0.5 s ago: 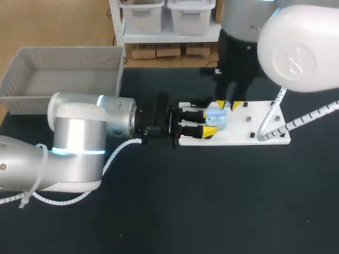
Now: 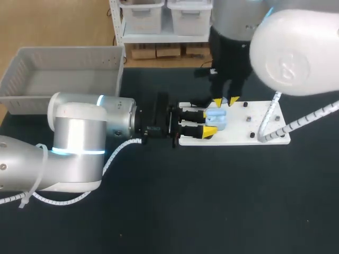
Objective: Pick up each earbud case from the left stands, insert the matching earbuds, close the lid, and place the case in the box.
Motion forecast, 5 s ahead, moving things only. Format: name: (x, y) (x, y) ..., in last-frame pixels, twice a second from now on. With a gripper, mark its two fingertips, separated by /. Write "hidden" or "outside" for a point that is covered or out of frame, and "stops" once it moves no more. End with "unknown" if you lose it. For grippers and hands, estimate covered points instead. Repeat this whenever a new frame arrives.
light blue earbud: (225, 102) (221, 104) (216, 107) (214, 108) (214, 108) (214, 108) (213, 109) (212, 113) (212, 118) (212, 119) hidden
robot's right gripper: (221, 104)/(229, 103) (215, 108)/(222, 106) (212, 115)/(219, 113) (212, 118)/(218, 116) (212, 118)/(218, 116) (212, 117)/(218, 115) (211, 117)/(217, 115) (210, 119)/(217, 117) (200, 117)/(221, 110) (214, 88)/(252, 86) (224, 92)/(260, 96)

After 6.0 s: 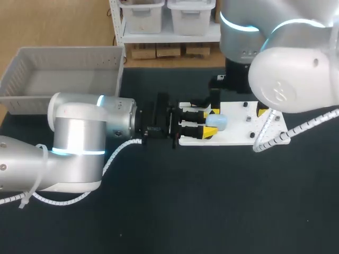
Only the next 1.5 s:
light blue earbud case: (216, 122) (208, 115) (153, 87) (88, 64)
robot's left gripper: (217, 121)/(217, 128) (211, 116)/(211, 123) (158, 82)/(159, 90) (75, 65)/(79, 70)
robot's right gripper: (221, 114)/(258, 114) (230, 91)/(270, 96) (236, 94)/(276, 100) (236, 94)/(275, 100)

